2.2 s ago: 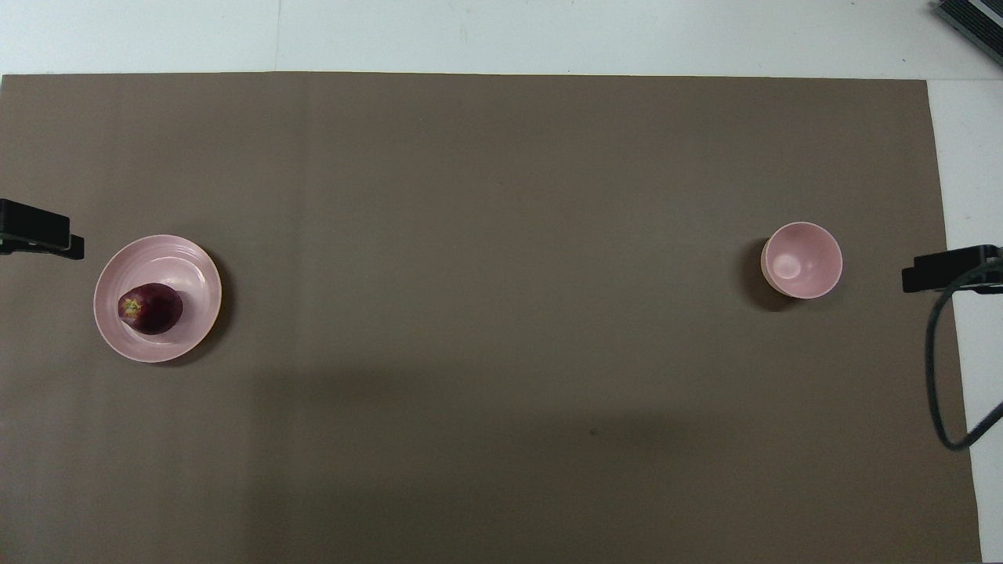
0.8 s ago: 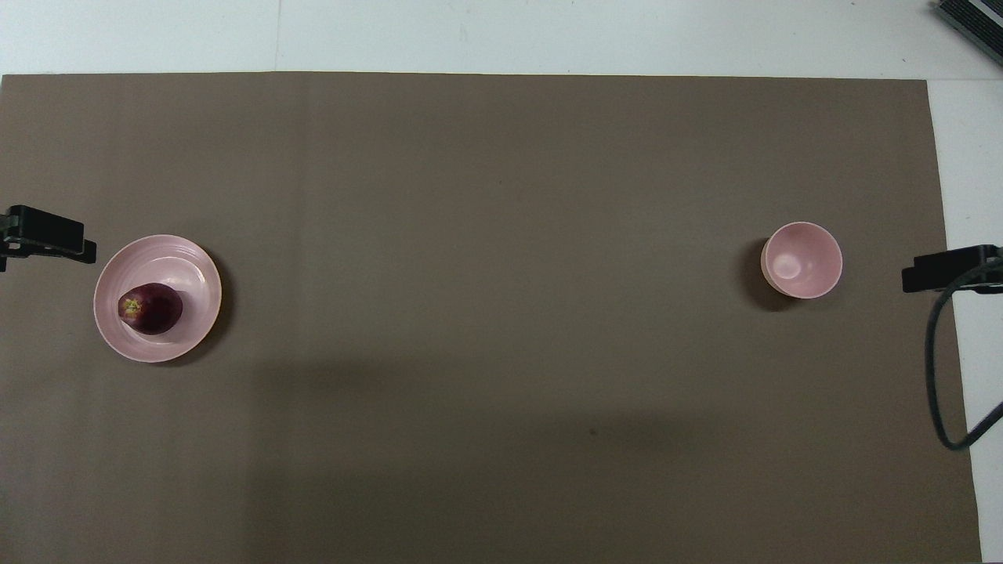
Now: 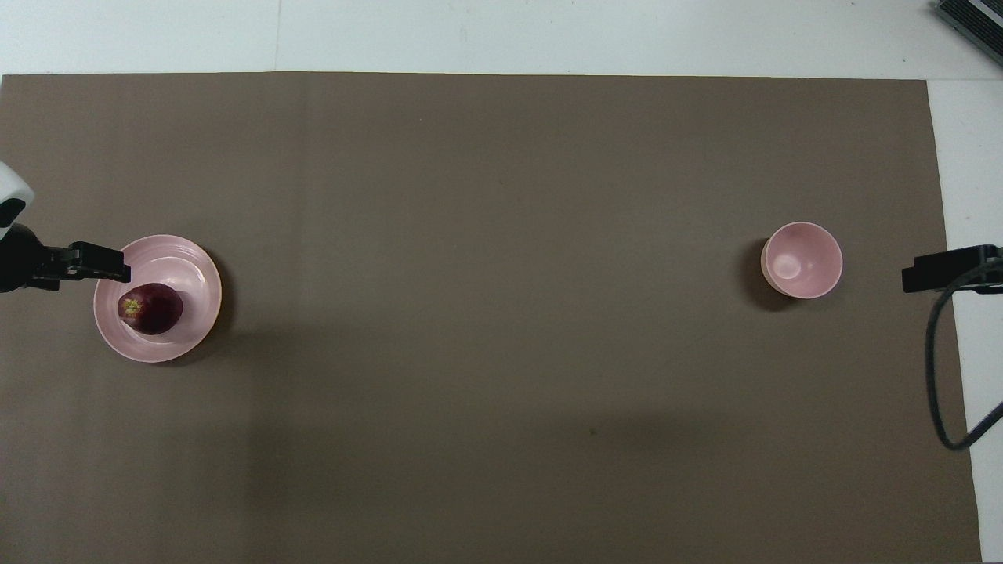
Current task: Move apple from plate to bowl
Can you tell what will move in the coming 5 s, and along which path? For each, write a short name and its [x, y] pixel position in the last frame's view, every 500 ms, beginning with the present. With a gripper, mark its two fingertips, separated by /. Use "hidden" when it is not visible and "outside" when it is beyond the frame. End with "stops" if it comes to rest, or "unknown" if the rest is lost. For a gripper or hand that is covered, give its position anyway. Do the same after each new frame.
dark red apple: [150, 309] [150, 309] [150, 309] [150, 309] [151, 309] [157, 306] [220, 310] [292, 316] [375, 321] [430, 318] [501, 320]
robot's left gripper: [122, 274]/[54, 282] [140, 289]/[81, 294] [163, 293]/[106, 296] [175, 299]/[120, 302] [174, 302]/[129, 304] [179, 300]/[135, 302] [224, 292]/[190, 307] [310, 293]/[286, 329] [387, 294]/[367, 340] [440, 287]/[425, 339] [525, 281]/[515, 339]
robot's right gripper: outside/[912, 280] outside/[912, 280] outside/[912, 280] outside/[912, 280] outside/[912, 280] outside/[912, 280] outside/[912, 280] [954, 298]/[870, 297] [818, 290]/[765, 283] [721, 298]/[690, 278] [625, 305]/[600, 280]

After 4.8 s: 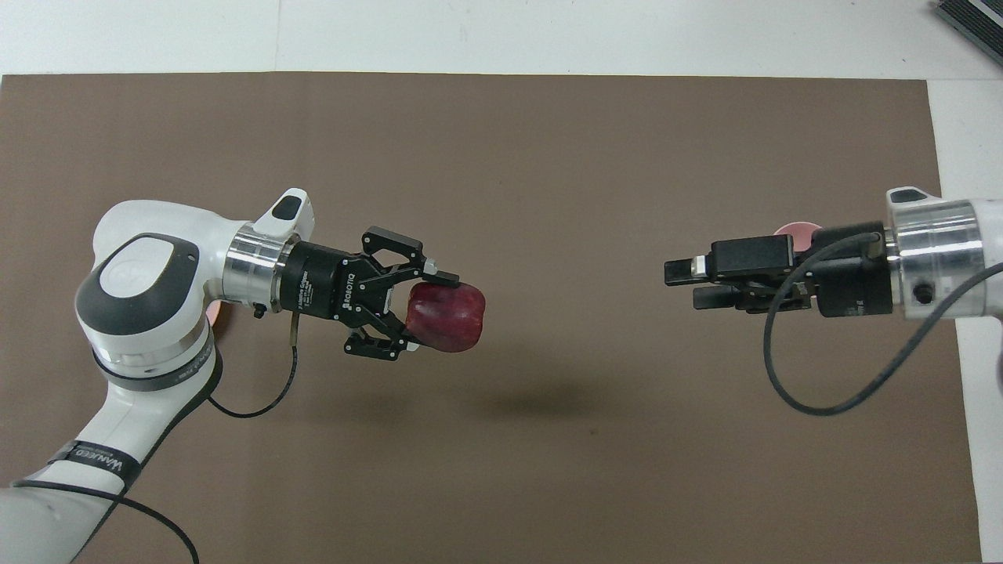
dark red apple: [445, 316] [557, 324] [576, 324] [603, 332] [622, 338] [627, 340] [643, 336] [703, 319] [781, 286] [818, 246] [814, 224]
robot's left gripper: [474, 282]/[462, 338] [564, 288]/[557, 347] [579, 287]/[574, 350] [607, 294]/[603, 356] [630, 301]/[625, 363] [632, 301]/[627, 363] [624, 288]/[618, 366] [523, 257]/[508, 322] [458, 263]/[424, 312] [386, 246]/[336, 282] [262, 231]/[196, 245]
robot's right gripper: [672, 296]/[646, 271] [603, 319]/[578, 297] [634, 313]/[613, 304] [631, 318]/[610, 311] [628, 328]/[607, 322] [627, 329]/[608, 322] [637, 332]/[615, 326] [719, 306]/[687, 302] [817, 285]/[768, 295] [847, 216]/[797, 244] [832, 199]/[787, 232]

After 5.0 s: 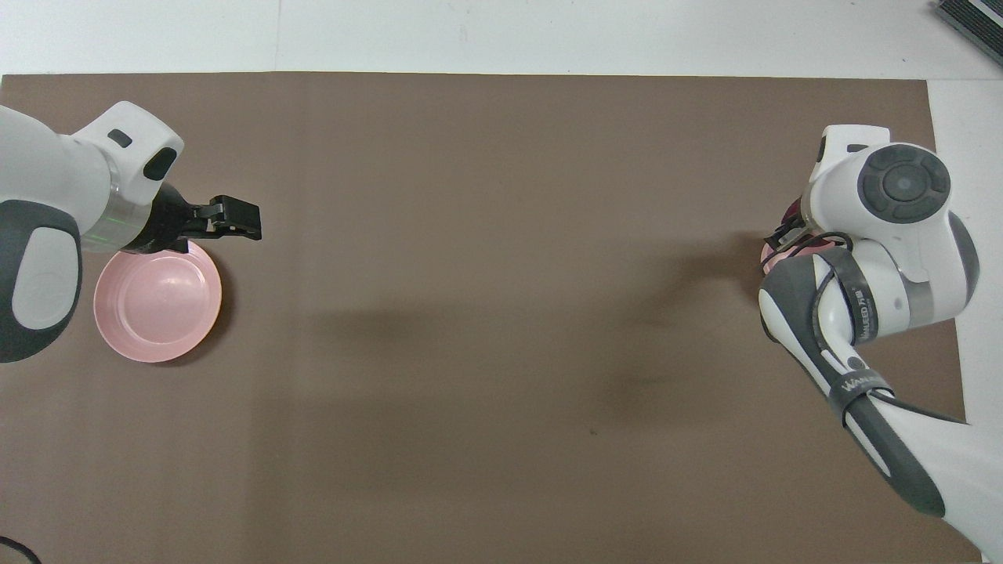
dark red apple: [813, 224] [806, 235] [800, 245] [798, 253] [798, 255] [798, 255] [799, 255] [806, 261] stops
robot's left gripper: [253, 230]/[185, 242] [145, 236]/[67, 238] [105, 267]/[19, 269] [114, 286]/[29, 287] [110, 286]/[24, 288] stops
robot's right gripper: [832, 200]/[787, 232] [826, 209]/[782, 241] [827, 218]/[784, 250] [828, 230]/[787, 261] [827, 234]/[786, 264] [831, 231]/[784, 266] [834, 221]/[783, 254] [854, 209]/[793, 233] [927, 242]/[848, 248] [920, 273]/[834, 275] outside/[914, 291]

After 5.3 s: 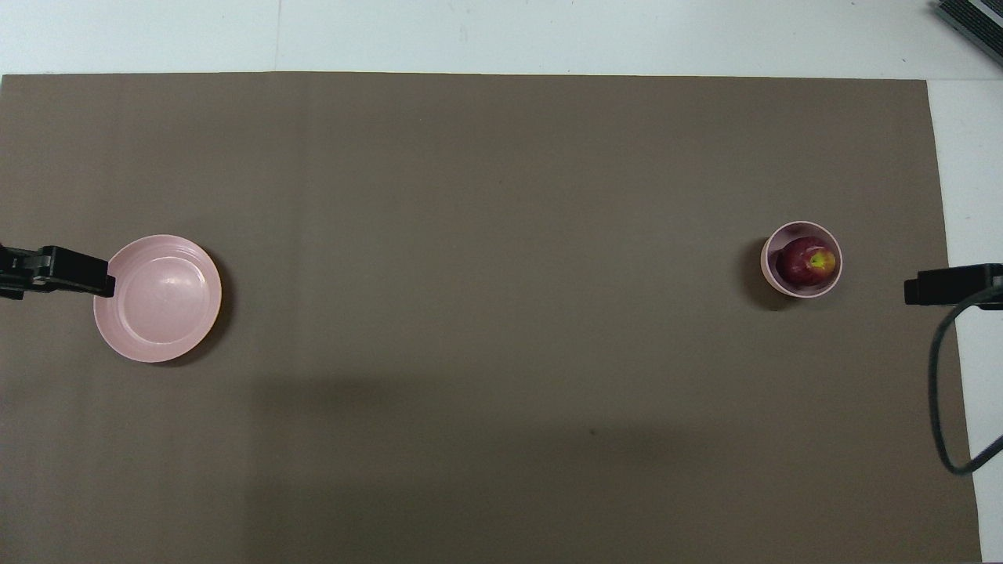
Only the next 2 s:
robot's right gripper: outside/[908, 296] outside/[942, 298] outside/[935, 299] outside/[926, 315] outside/[925, 315]

